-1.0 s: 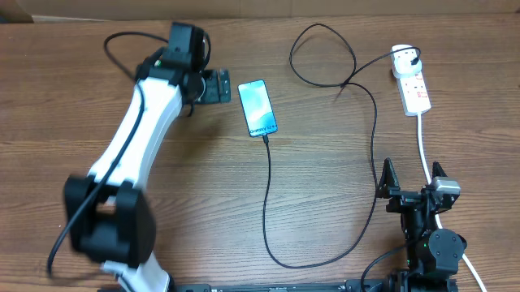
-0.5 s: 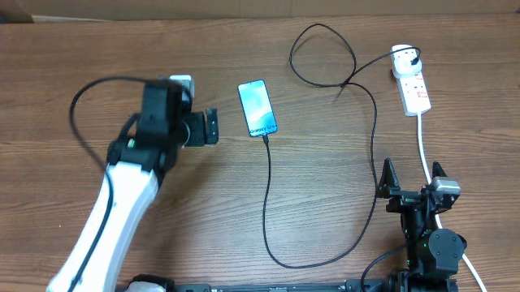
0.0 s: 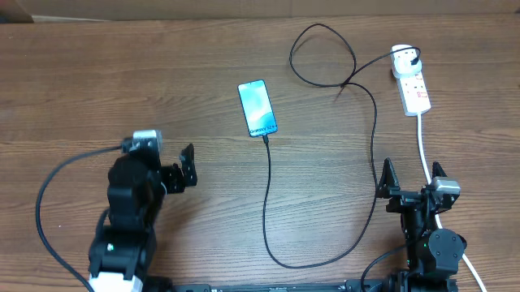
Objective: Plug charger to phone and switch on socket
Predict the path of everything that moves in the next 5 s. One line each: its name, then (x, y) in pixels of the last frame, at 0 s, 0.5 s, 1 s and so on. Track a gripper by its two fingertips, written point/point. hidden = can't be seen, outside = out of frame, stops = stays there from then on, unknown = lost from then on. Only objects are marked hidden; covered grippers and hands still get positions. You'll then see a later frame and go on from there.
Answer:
robot's left gripper: (146, 151)/(188, 148) (142, 157)/(186, 157) (132, 166)/(177, 164) (129, 169)/(174, 166) stops

